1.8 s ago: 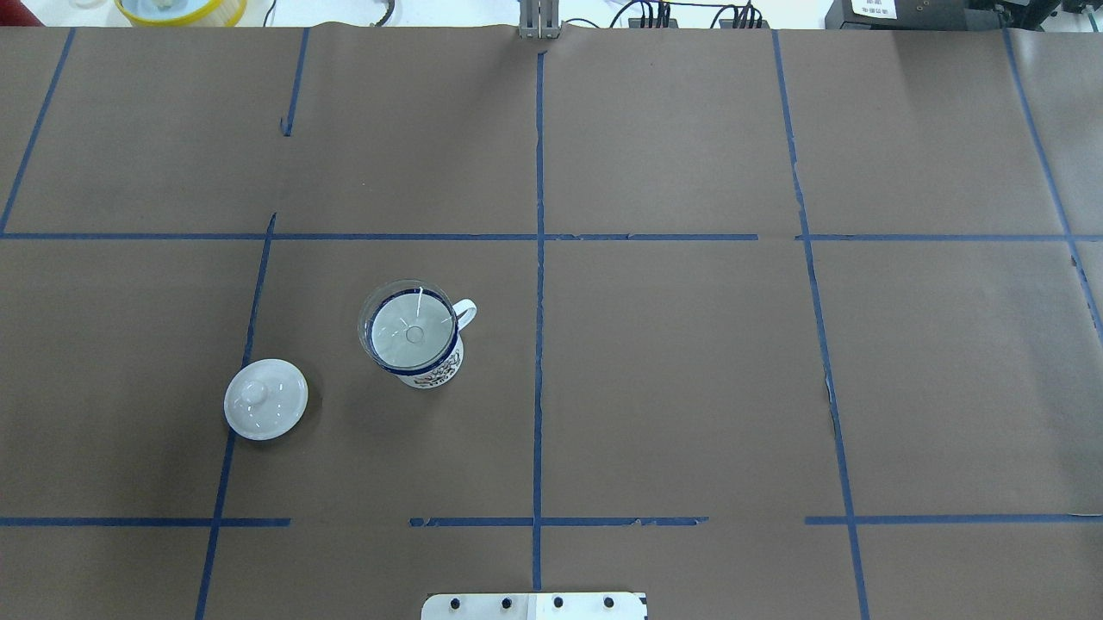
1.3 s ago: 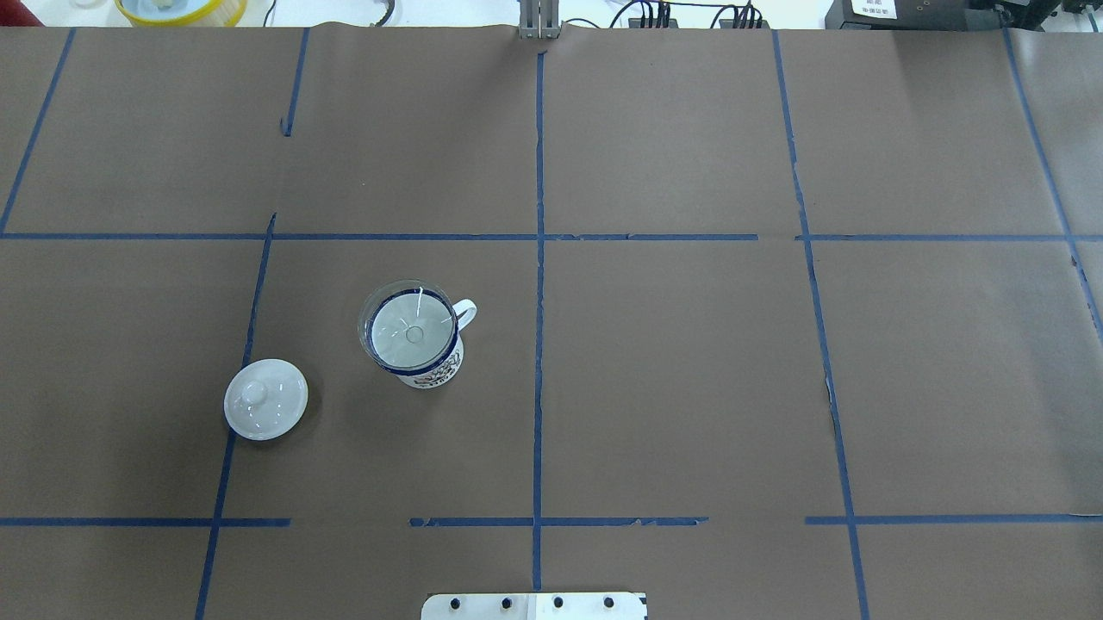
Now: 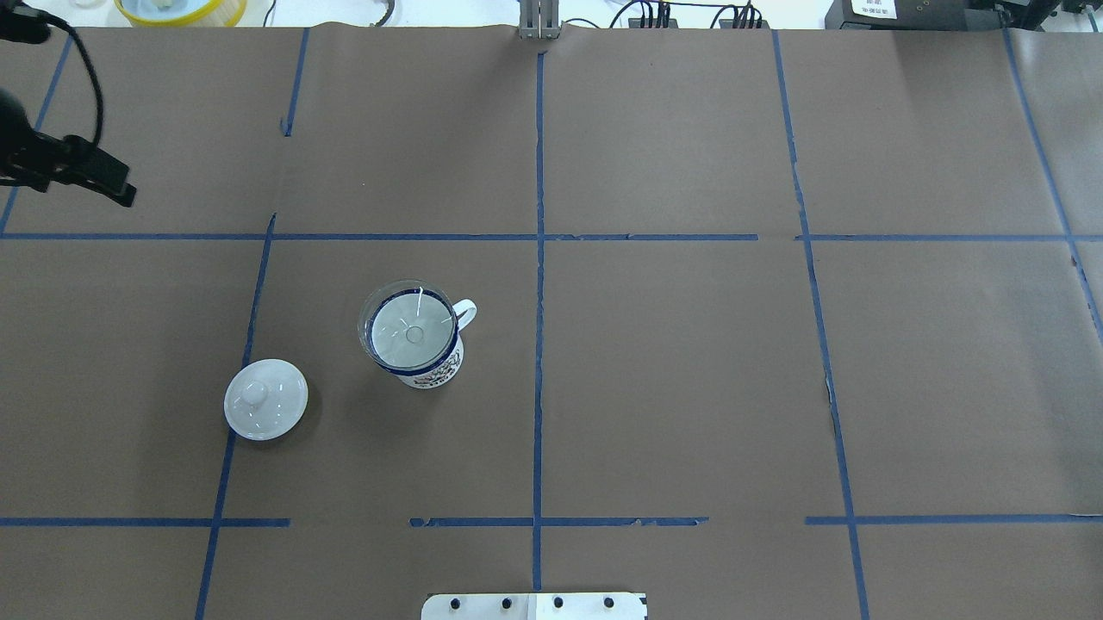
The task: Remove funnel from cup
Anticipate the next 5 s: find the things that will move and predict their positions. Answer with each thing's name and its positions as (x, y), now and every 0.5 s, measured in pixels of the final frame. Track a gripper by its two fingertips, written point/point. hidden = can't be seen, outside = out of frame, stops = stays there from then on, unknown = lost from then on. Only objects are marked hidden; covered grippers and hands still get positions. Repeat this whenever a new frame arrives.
clear glass funnel: (408, 329) (408, 329) (408, 329) (408, 329) (408, 329) (408, 329) (411, 328) (413, 326) (397, 302) (359, 250) (334, 176)
robot's left gripper: (48, 185)/(126, 199) (188, 239)/(261, 254) (295, 296)/(368, 301) (324, 299)/(390, 302) (339, 315)/(387, 317) (354, 324)/(386, 326) (365, 326)/(373, 326) (367, 323)/(370, 323) (355, 303)/(358, 303) (301, 248)/(305, 248) (296, 156)/(299, 156)

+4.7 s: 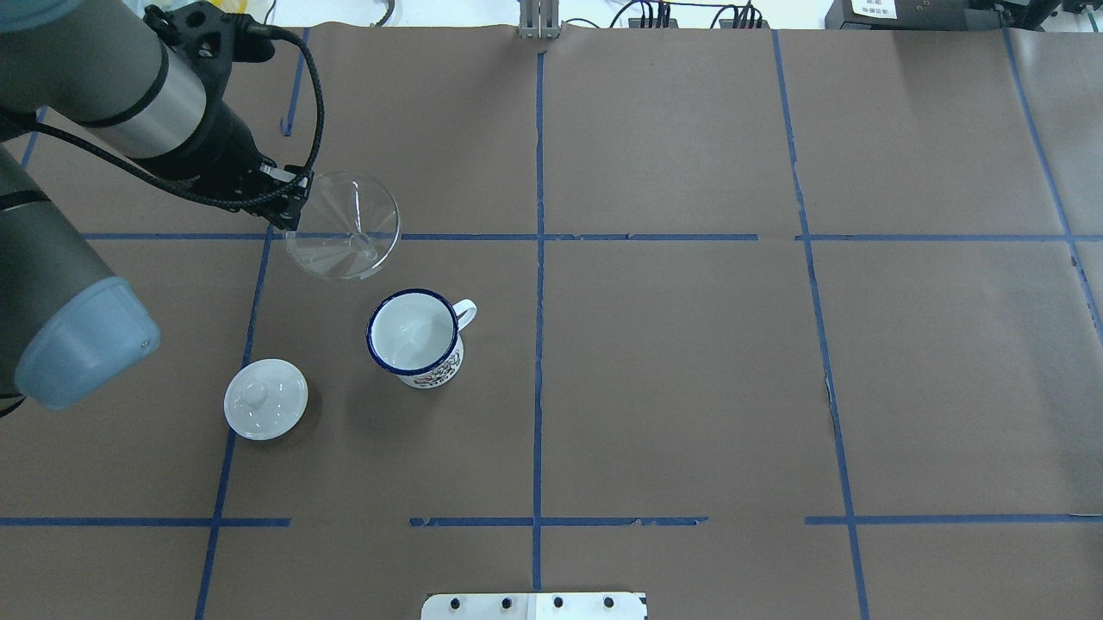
clear glass funnel: (343, 227) (329, 145) (315, 64) (314, 108) (326, 155) (329, 169) (328, 173) (328, 176) (322, 176) (312, 173) (306, 170)
robot's left gripper: (292, 221)/(296, 222) (298, 119)/(301, 119) (267, 59)/(270, 59) (266, 103)/(269, 104) (288, 161)/(291, 161) (291, 174)/(294, 175) (287, 174)/(299, 176) (265, 173)/(318, 178) (247, 185)/(306, 196) (186, 235)/(245, 250) (171, 283)/(231, 299)

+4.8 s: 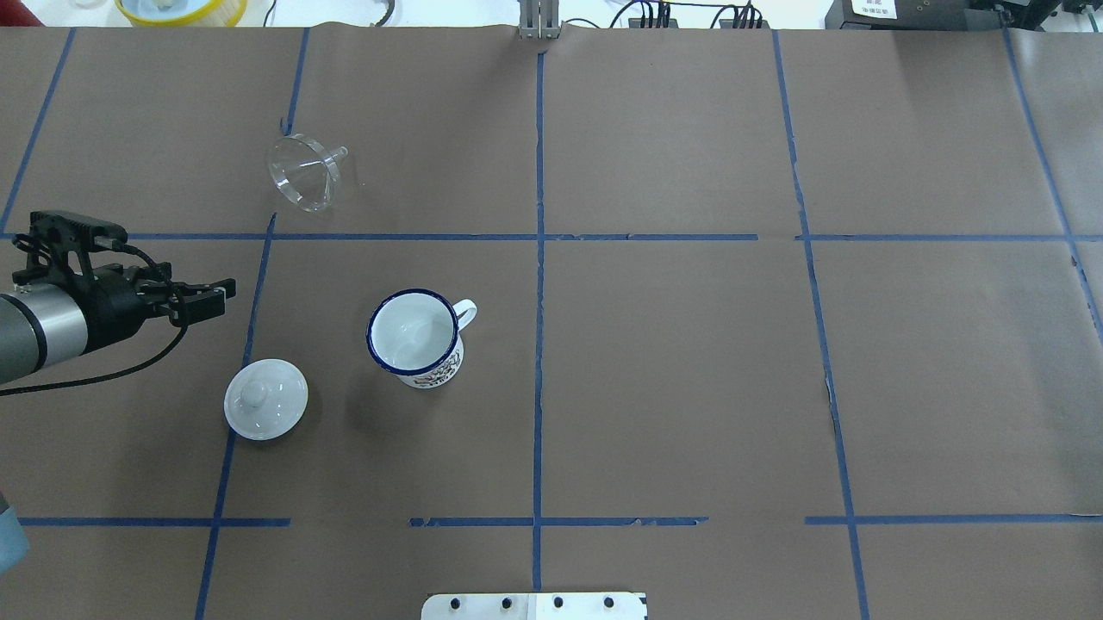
robot's left gripper: (174, 268)/(233, 284) (174, 301)/(236, 316) (205, 305)/(272, 318) (216, 329)/(282, 338) (225, 365)/(291, 371) (229, 375)/(285, 381) (234, 380)/(279, 385) (238, 388)/(281, 392) (244, 389)/(278, 392) (249, 388)/(274, 391) (229, 375)/(257, 378)

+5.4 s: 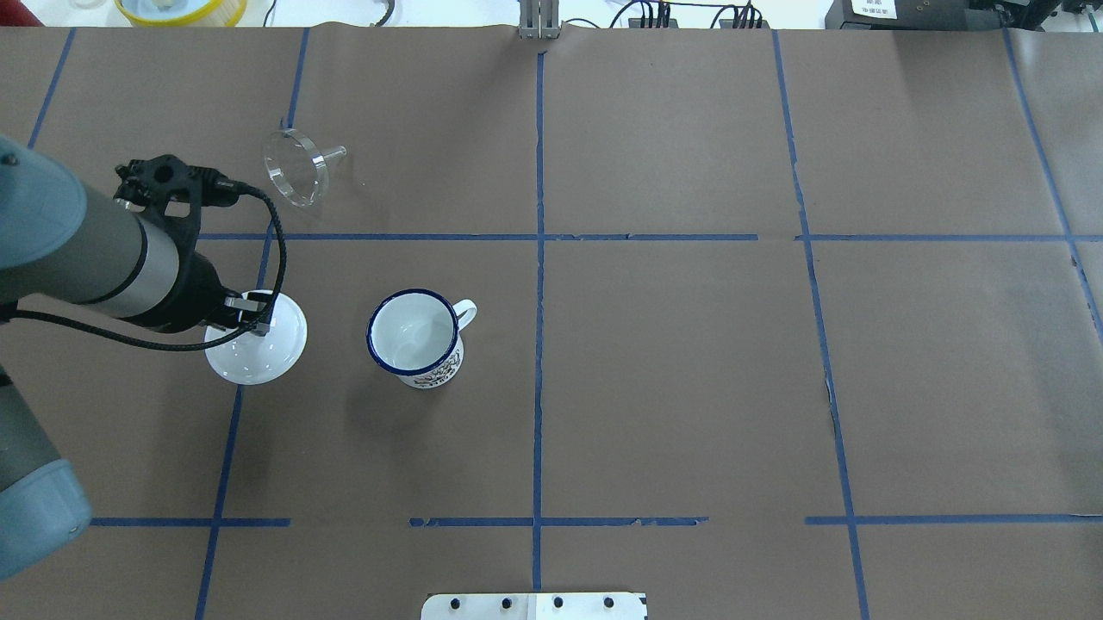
white round lid: (255, 336) (325, 321) (388, 312) (407, 321) (410, 325) stops
robot's left gripper: (232, 326)/(262, 330) (307, 303)/(338, 307) (369, 297)/(398, 299) (389, 303)/(417, 306) (392, 308)/(420, 311) (392, 309)/(420, 312) (392, 309)/(421, 312) (368, 303)/(440, 310) (356, 276)/(431, 284) (254, 166)/(330, 183) (11, 74)/(82, 103)

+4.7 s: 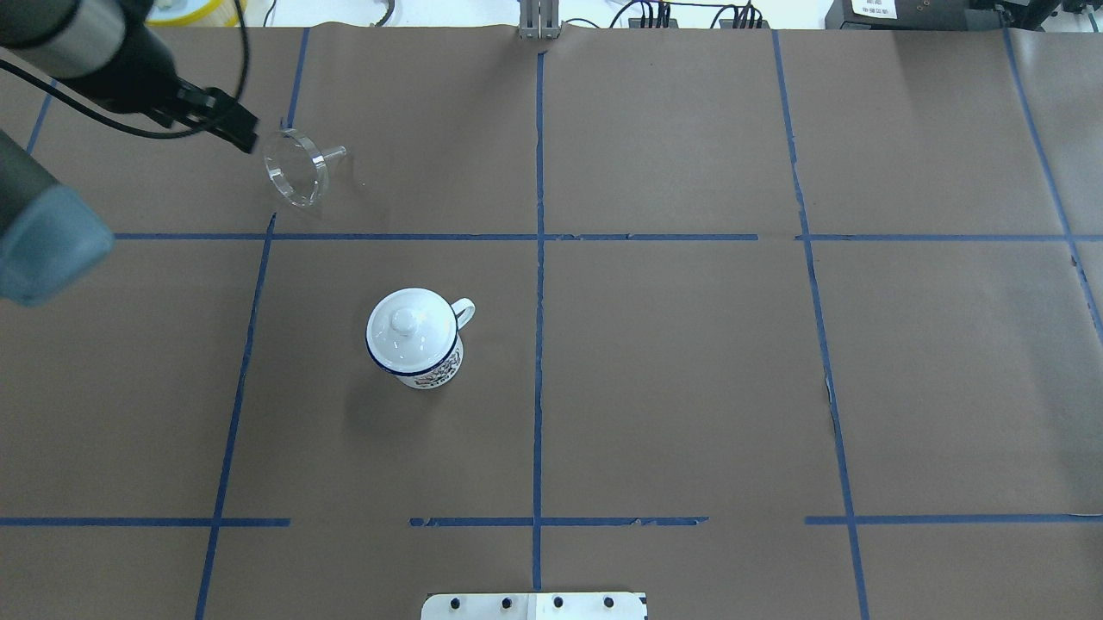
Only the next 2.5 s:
robot's left gripper: (177, 122)/(250, 146) outside outside outside outside outside

